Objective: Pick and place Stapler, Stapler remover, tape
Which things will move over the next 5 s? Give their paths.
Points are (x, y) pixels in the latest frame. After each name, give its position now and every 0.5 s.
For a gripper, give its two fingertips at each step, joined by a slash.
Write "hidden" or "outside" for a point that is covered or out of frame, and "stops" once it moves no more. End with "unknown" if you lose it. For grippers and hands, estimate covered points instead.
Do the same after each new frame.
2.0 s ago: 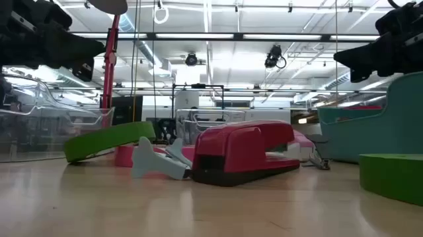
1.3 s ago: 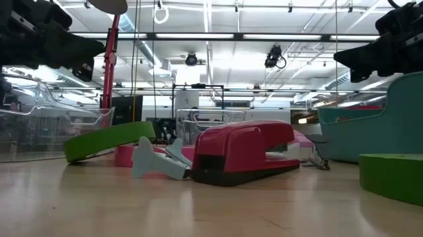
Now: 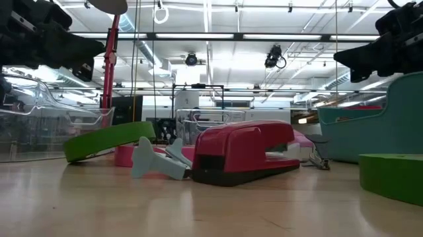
robot's right gripper: (336, 57)/(334, 58) (336, 57)/(334, 58) (335, 57)/(334, 58) (335, 57)/(334, 58) (335, 25)/(334, 27) outside outside outside outside outside outside

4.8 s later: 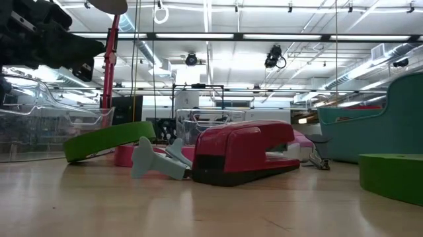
robot's right gripper: outside outside (250, 23)/(250, 23) (261, 58)/(262, 60) (274, 86)/(281, 91) (276, 104)/(291, 110) (281, 118)/(299, 121) (274, 125)/(295, 126) (266, 126)/(287, 128) (266, 134)/(287, 135) (271, 134)/(282, 135)

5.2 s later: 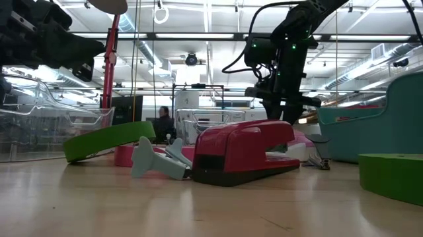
pink and white stapler: (293, 145) (294, 142) (293, 122) (273, 86) (256, 61) (238, 71) (223, 83) (221, 100) (222, 99) (223, 93) (225, 84)
robot's right gripper: (272, 135)/(282, 135) (273, 130)/(282, 131) (275, 108)/(284, 109) (260, 73)/(267, 75) (246, 47)/(253, 51) (227, 51)/(235, 55) (215, 70)/(222, 73) (213, 87)/(221, 90) (215, 88)/(223, 91) (216, 92)/(224, 95) (221, 64)/(228, 68)

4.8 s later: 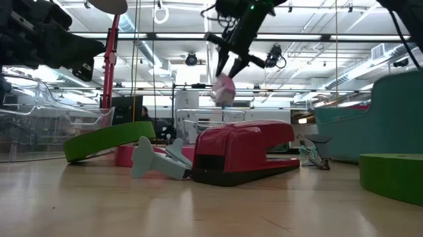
pink and white stapler: (223, 90) (228, 76) (228, 90) (229, 103) (229, 117) (227, 123) (226, 129) (227, 131) hidden hidden hidden
robot's right gripper: (217, 76)/(225, 79) (221, 64)/(229, 68) (212, 80)/(219, 84) (213, 93)/(220, 96) (222, 109)/(231, 112) (217, 108)/(225, 111) (219, 120)/(228, 123) (223, 122)/(232, 124) (221, 122)/(234, 125) (214, 101)/(228, 106) (209, 67)/(221, 75)

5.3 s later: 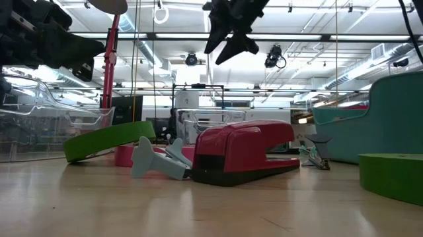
red stapler: (243, 153) (243, 153) (243, 153) (243, 153) (243, 153) (243, 153) (243, 153) (243, 153) (241, 153) (225, 67) (202, 43)
robot's right gripper: (206, 54)/(216, 63) (217, 31)/(211, 43) (226, 7)/(212, 19) outside (258, 37)/(230, 47) (276, 96)/(242, 100) (280, 135)/(247, 133) (286, 149)/(256, 145) (283, 146)/(261, 144) (257, 72)/(241, 71) (223, 48)/(215, 45)

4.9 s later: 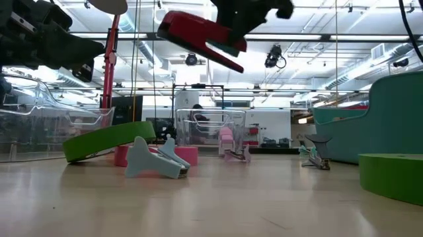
red stapler: (202, 40) (203, 53) (210, 63) (215, 68) (212, 80) (208, 96) (207, 109) (208, 115) (209, 122) (210, 127) (207, 134)
robot's right gripper: (226, 46)/(217, 43) (215, 56)/(213, 52) (220, 66)/(223, 66) (217, 65)/(223, 69) (211, 74)/(218, 79) (205, 93)/(214, 97) (203, 103)/(211, 107) (201, 110)/(210, 114) (201, 120)/(211, 123) (202, 125)/(212, 128) (199, 123)/(213, 128)

